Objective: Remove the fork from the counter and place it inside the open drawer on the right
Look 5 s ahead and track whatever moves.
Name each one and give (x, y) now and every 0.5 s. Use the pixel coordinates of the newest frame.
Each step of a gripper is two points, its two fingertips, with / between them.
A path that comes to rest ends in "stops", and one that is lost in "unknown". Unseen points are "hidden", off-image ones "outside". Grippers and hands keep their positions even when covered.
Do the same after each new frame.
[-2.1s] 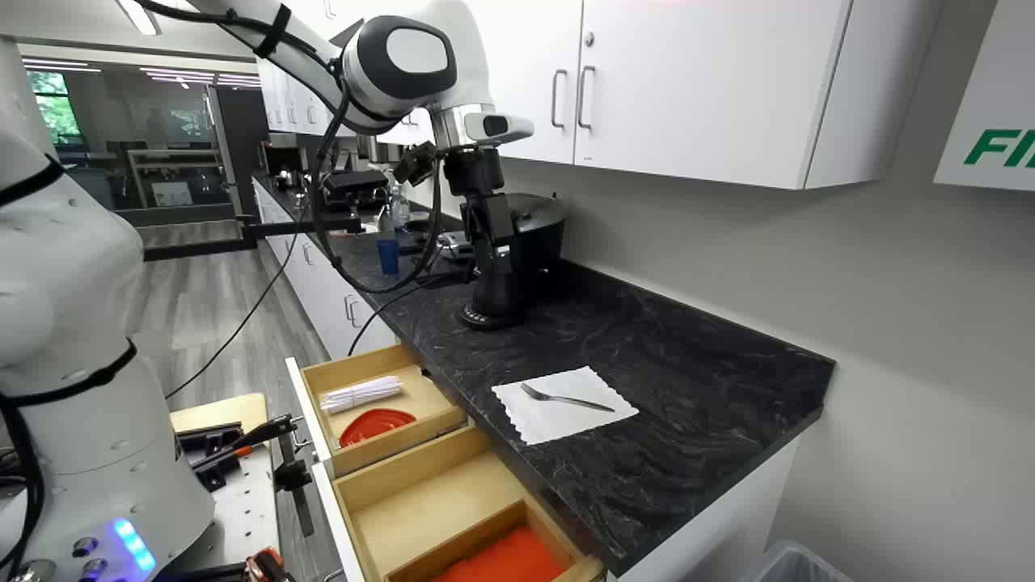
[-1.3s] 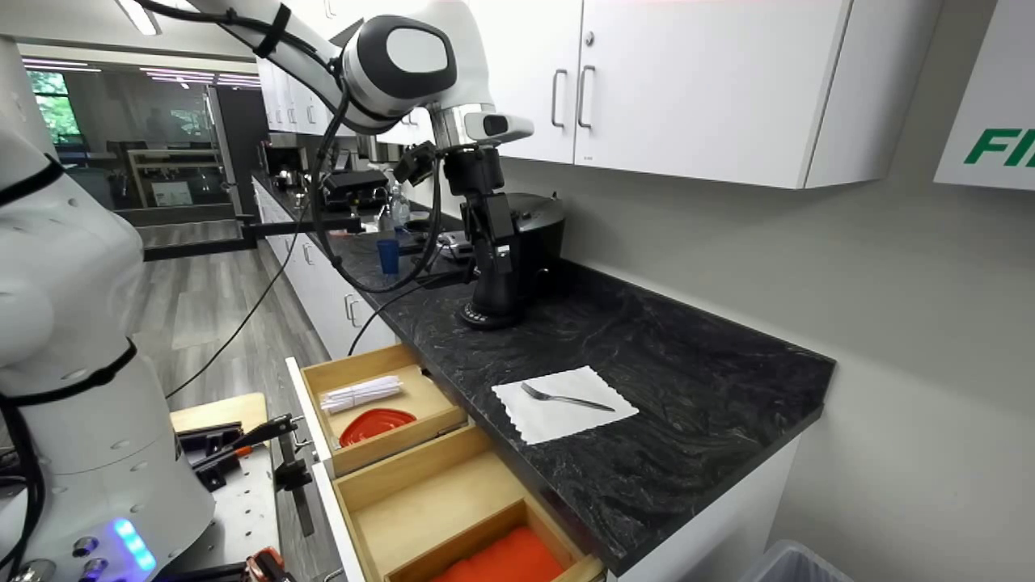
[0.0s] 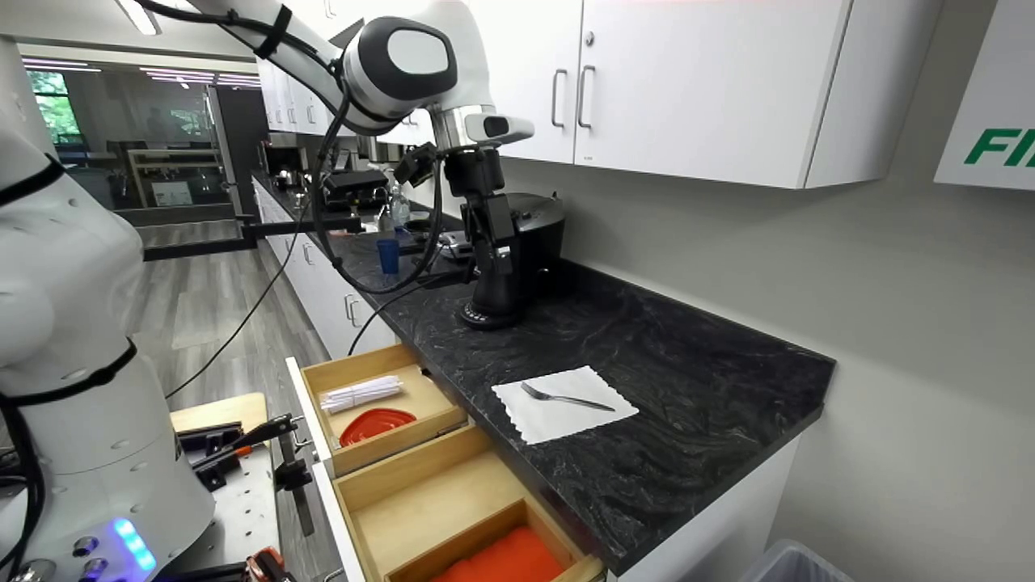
gripper: (506, 274)/(488, 270) (517, 289)/(498, 282) (526, 305)/(506, 295) (534, 303)/(512, 293) (539, 316)/(517, 305) (543, 324)/(522, 313) (544, 325)/(522, 313) (559, 331)/(539, 319) (556, 358)/(546, 339) (551, 365)/(546, 344) (555, 381)/(556, 359)

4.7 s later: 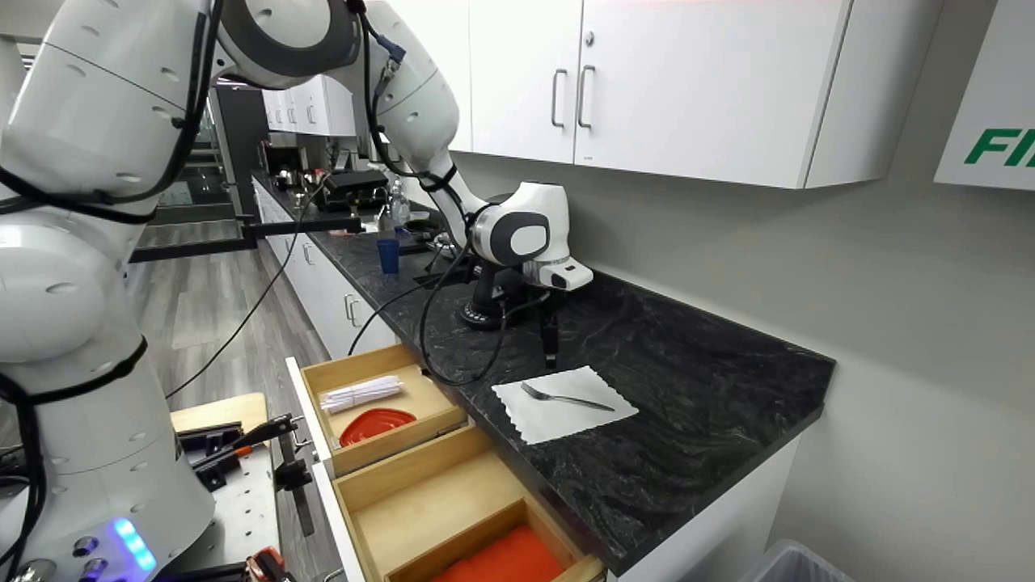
silver fork: (566, 398) (566, 398) (566, 398) (566, 398) (566, 398) (566, 398) (566, 398) (566, 396) (563, 382) (558, 372) (572, 370)
gripper: (552, 368)/(550, 346) (555, 386)/(557, 365) (558, 392)/(563, 370) (563, 402)/(571, 380) (558, 410)/(568, 389) (556, 410)/(564, 392) (560, 405)/(563, 397) (562, 402)/(562, 400) (558, 382)/(558, 381) (549, 373)/(550, 372) (564, 373)/(566, 372)

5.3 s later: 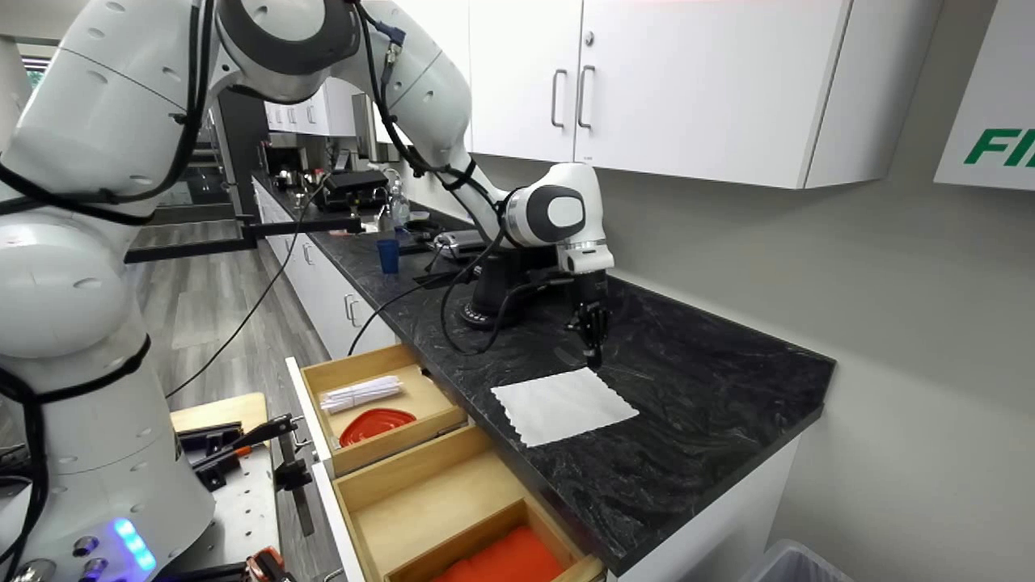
silver fork: (598, 367) (619, 376) (632, 380) (591, 375) (573, 374) (556, 372) (553, 373) (553, 373) (574, 376) (601, 387) (627, 392)
gripper: (595, 367)/(597, 366) (618, 381)/(621, 380) (630, 382)/(633, 381) (588, 378)/(592, 377) (563, 378)/(566, 377) (557, 376)/(560, 376) (555, 378)/(558, 377) (555, 378)/(558, 377) (573, 376)/(576, 375) (605, 385)/(608, 385) (634, 393)/(637, 394)

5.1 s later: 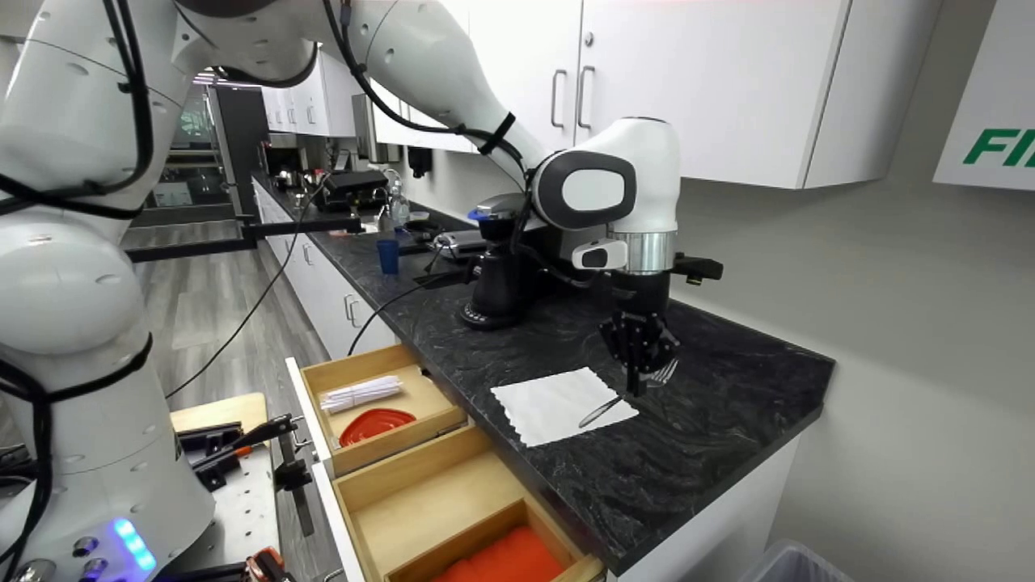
silver fork: (631, 393) (623, 392) (623, 396) (624, 399) (620, 412) (586, 434) (543, 458) (509, 480) (497, 491) (494, 499) (492, 506)
gripper: (636, 393)/(640, 395) (628, 396)/(630, 398) (629, 399)/(632, 400) (629, 400)/(632, 402) (635, 416)/(637, 418) (595, 436)/(598, 438) (552, 460)/(555, 462) (519, 481)/(522, 484) (496, 499)/(499, 502) (514, 510)/(516, 514) (506, 511)/(509, 515)

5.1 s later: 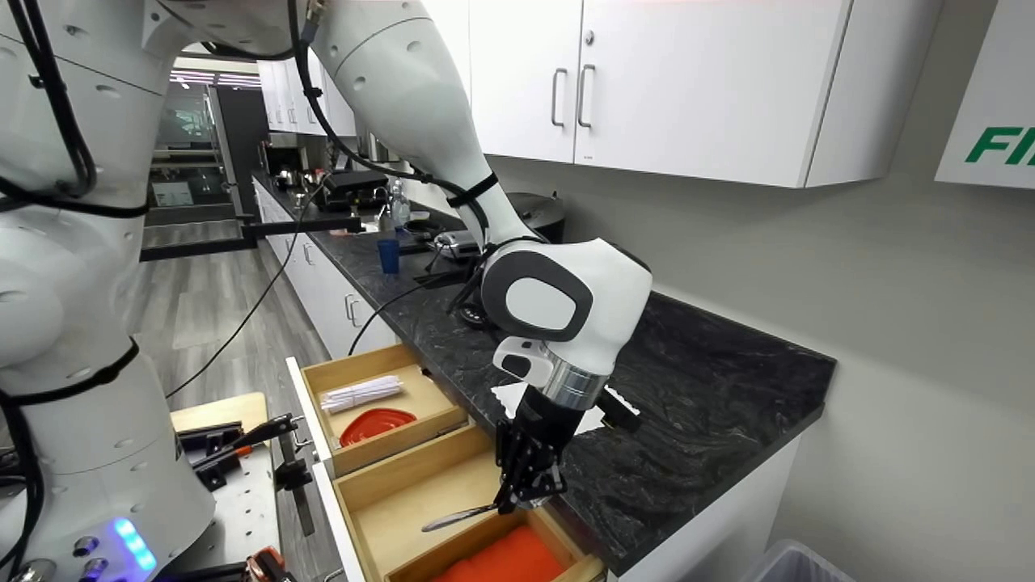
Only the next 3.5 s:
silver fork: (492, 508) (490, 504) (488, 500) (487, 501) (508, 570) (519, 580) (527, 579) (535, 579)
gripper: (503, 509)/(505, 513) (498, 504)/(500, 507) (499, 501)/(501, 504) (500, 504)/(502, 507) (496, 500)/(502, 511) (491, 486)/(511, 523) (490, 478)/(519, 532) (490, 478)/(519, 532)

